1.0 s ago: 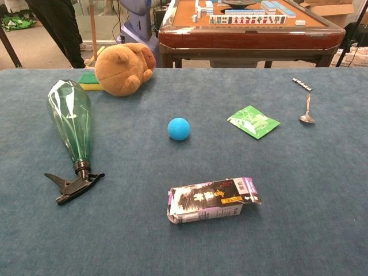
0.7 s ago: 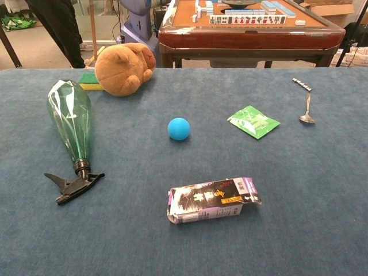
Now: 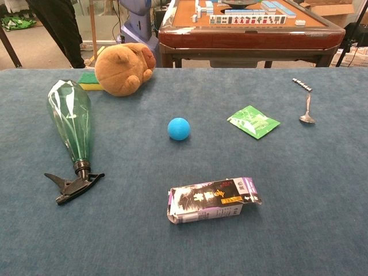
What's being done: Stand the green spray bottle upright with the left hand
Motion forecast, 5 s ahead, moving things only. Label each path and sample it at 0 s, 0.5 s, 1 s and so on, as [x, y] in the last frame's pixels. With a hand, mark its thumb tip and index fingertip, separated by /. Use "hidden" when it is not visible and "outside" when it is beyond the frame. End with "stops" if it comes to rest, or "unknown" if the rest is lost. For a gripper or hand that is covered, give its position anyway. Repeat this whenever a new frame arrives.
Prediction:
green spray bottle: [73, 133] [73, 133] [73, 133] [73, 133] [61, 126] [33, 133] [33, 133] [34, 134] [35, 134] [36, 129] [32, 129]
left robot hand: outside [29, 113]/[56, 72] [77, 91]/[89, 81] [95, 91]/[97, 90] [74, 96]/[67, 92] [31, 103]/[24, 99] [11, 126]/[39, 94] [27, 146]/[56, 113] [39, 151]/[63, 124] [42, 141]/[59, 127] [39, 141]/[54, 127]

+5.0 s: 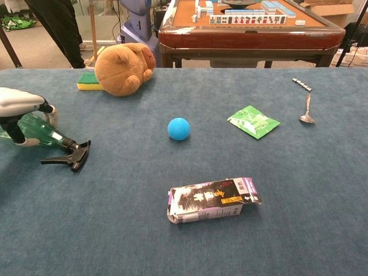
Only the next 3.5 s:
green spray bottle: [32, 129] [36, 112] [59, 78] [64, 82] [60, 85] [52, 87] stops
left robot hand: [39, 141]/[54, 127] [51, 110]/[62, 95] [57, 61]/[60, 44] [56, 59]/[56, 46] [47, 67]/[44, 50] [38, 65]/[30, 48] [19, 55]/[22, 47] outside

